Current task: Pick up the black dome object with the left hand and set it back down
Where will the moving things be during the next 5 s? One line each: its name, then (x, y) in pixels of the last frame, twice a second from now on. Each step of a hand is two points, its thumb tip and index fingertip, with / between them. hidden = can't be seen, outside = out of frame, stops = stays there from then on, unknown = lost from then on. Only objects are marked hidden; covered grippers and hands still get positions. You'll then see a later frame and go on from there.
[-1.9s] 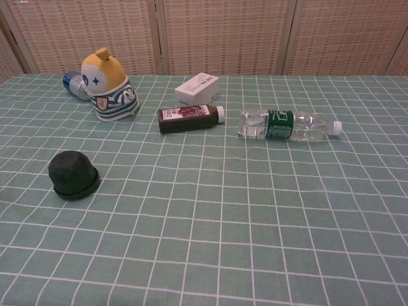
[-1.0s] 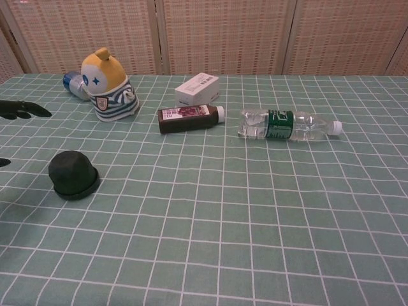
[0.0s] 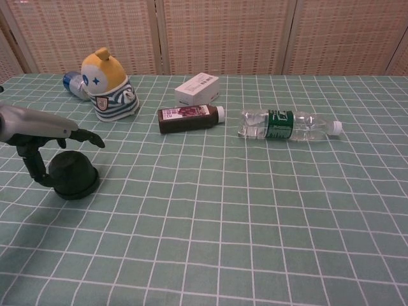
black dome cup: (72, 173) (72, 173) (72, 173) (72, 174) (72, 175) (70, 176) (73, 163) (88, 93) (71, 31) (78, 104) (47, 131)
black round tray: (76, 182) (76, 182) (76, 182) (76, 183) (77, 184) (75, 186) (81, 173) (108, 98) (95, 32) (98, 112) (58, 141)
five-fingered robot hand: (60, 182)/(104, 147) (62, 185)/(98, 152) (59, 188)/(96, 157) (58, 189)/(92, 162) (59, 190)/(91, 165) (57, 191)/(90, 167) (62, 177)/(93, 153) (87, 106)/(99, 79) (72, 35)/(82, 25) (71, 120)/(99, 89) (34, 148)/(70, 119)

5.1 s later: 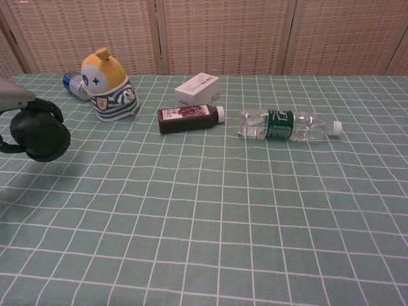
black dome cup: (38, 133) hidden (48, 126) (59, 159) (64, 172) (63, 170) (66, 169) (67, 169) (66, 169) (70, 169) (71, 169)
black round tray: (48, 142) hidden (62, 135) (69, 169) (71, 179) (70, 178) (73, 178) stops
five-fingered robot hand: (25, 149)/(62, 122) outside (40, 143)/(68, 113) (47, 174)/(80, 149) (51, 187)/(85, 159) (51, 186)/(88, 150) (53, 185)/(93, 147) (54, 186)/(95, 148) (54, 186)/(93, 147) (57, 188)/(94, 149) (56, 181)/(94, 140)

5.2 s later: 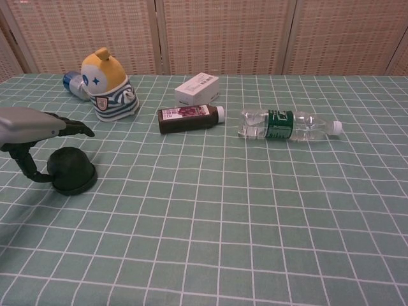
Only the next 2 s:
black dome cup: (71, 169) (71, 169) (66, 158) (31, 150) (29, 161)
five-fingered robot hand: (55, 178)/(94, 136) (57, 180)/(84, 152) (51, 169)/(77, 140) (16, 160)/(42, 130) (10, 171)/(42, 131)

